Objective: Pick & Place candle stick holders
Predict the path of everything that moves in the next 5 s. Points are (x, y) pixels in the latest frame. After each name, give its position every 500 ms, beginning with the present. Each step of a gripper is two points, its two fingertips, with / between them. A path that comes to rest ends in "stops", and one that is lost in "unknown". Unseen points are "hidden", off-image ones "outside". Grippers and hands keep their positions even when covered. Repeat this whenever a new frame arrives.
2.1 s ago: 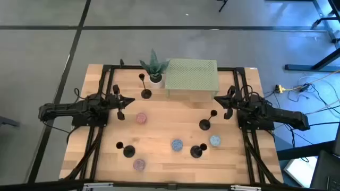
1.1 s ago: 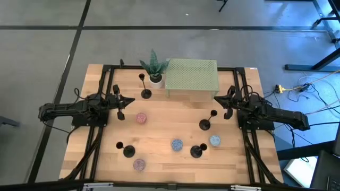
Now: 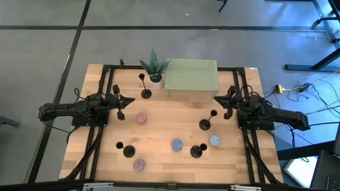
robot's left gripper: (135, 99)/(135, 99) (135, 99)/(135, 99) (135, 99)/(135, 99) (135, 99)/(135, 99) (134, 94)/(134, 94) (130, 90)/(130, 90) (128, 87)/(129, 88) (128, 75)/(132, 80) (132, 74)/(136, 80) (137, 81)/(141, 86) (140, 78)/(144, 83)
robot's right gripper: (214, 98)/(214, 98) (214, 98)/(214, 98) (214, 98)/(214, 98) (214, 98)/(214, 98) (219, 94)/(219, 93) (226, 88)/(226, 87) (228, 88)/(230, 82) (230, 88)/(232, 80) (213, 87)/(215, 80) (210, 85)/(214, 77) (211, 84)/(215, 76)

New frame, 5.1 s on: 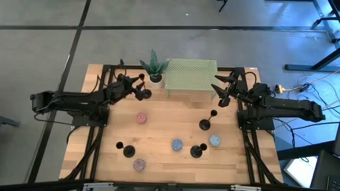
black candlestick holder: (145, 88) (146, 89) (147, 90) (156, 87) (166, 83) (177, 64) (177, 53) stops
robot's left gripper: (140, 78)/(145, 82) (144, 78)/(147, 81) (148, 83)/(148, 83) (156, 91)/(156, 91) (169, 80)/(169, 80) (182, 54)/(182, 54) (180, 46)/(180, 46) (177, 45)/(177, 46) (179, 45)/(180, 46) (179, 47)/(179, 48) (178, 49)/(179, 50)

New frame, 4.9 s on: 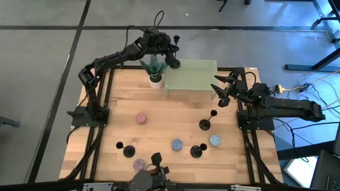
black candlestick holder: (208, 120) (208, 120) (208, 120) (208, 120) (208, 120) (208, 120) (208, 120) (208, 120) (209, 115) (207, 108) (197, 94)
robot's left gripper: (178, 49)/(179, 50) (176, 47)/(177, 49) (164, 51)/(165, 55) (150, 76)/(150, 80) (146, 97)/(146, 100) (143, 104)/(142, 108) stops
robot's right gripper: (211, 84)/(214, 76) (211, 84)/(214, 76) (211, 84)/(214, 76) (209, 86)/(212, 78) (204, 106)/(203, 97) (207, 121)/(204, 112) (205, 120)/(203, 111) (207, 122)/(205, 116) (206, 119)/(205, 117) (207, 100)/(207, 99) (194, 82)/(195, 80)

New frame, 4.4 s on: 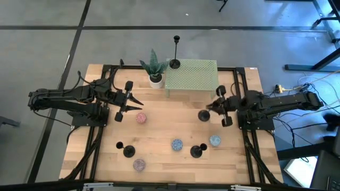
black candlestick holder: (209, 110) (199, 96) (189, 82) (180, 68) (179, 67) (178, 66) (178, 65) (178, 65) (178, 65) (177, 67) (177, 68)
robot's right gripper: (206, 106)/(206, 105) (201, 85)/(201, 84) (180, 64)/(180, 63) (175, 55)/(175, 55) (173, 52)/(174, 51) (173, 51)/(174, 50) (173, 52)/(174, 51) stops

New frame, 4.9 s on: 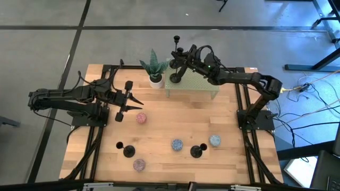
robot's left gripper: (143, 105)/(142, 108) (143, 105)/(142, 108) (143, 105)/(142, 108) (143, 105)/(142, 108) (143, 105)/(142, 108) (143, 105)/(142, 108) (143, 104)/(142, 107) (134, 114)/(132, 117) (131, 121)/(127, 126) (125, 129)/(121, 134) (120, 132)/(117, 137)
robot's right gripper: (172, 53)/(172, 52) (169, 53)/(170, 52) (169, 55)/(169, 54) (168, 56)/(169, 54) (167, 59)/(169, 54) (169, 63)/(171, 56) (177, 70)/(179, 64) (186, 91)/(187, 83) (184, 106)/(183, 97) (183, 109)/(181, 100) (183, 109)/(181, 100)

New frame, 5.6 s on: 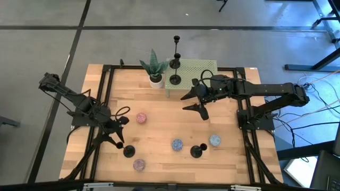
black candlestick holder: (126, 149) (132, 143) (137, 138) (143, 132) (151, 120) (155, 118) (158, 117) (160, 115) (160, 118) (163, 116) (181, 107)
robot's left gripper: (124, 143)/(119, 146) (127, 146)/(122, 150) (127, 148)/(126, 149) (140, 129)/(139, 130) (150, 117)/(149, 118) (155, 112)/(155, 113) (158, 113)/(158, 115) (158, 111)/(158, 113) (158, 110)/(158, 115) (158, 107)/(157, 114) (157, 106)/(157, 113)
robot's right gripper: (183, 109)/(181, 100) (183, 109)/(181, 100) (183, 109)/(181, 100) (173, 115)/(171, 106) (156, 121)/(155, 112) (155, 122)/(154, 113) (154, 115)/(154, 113) (155, 115)/(155, 114) (156, 117)/(156, 116) (158, 115)/(158, 114) (176, 109)/(176, 108)

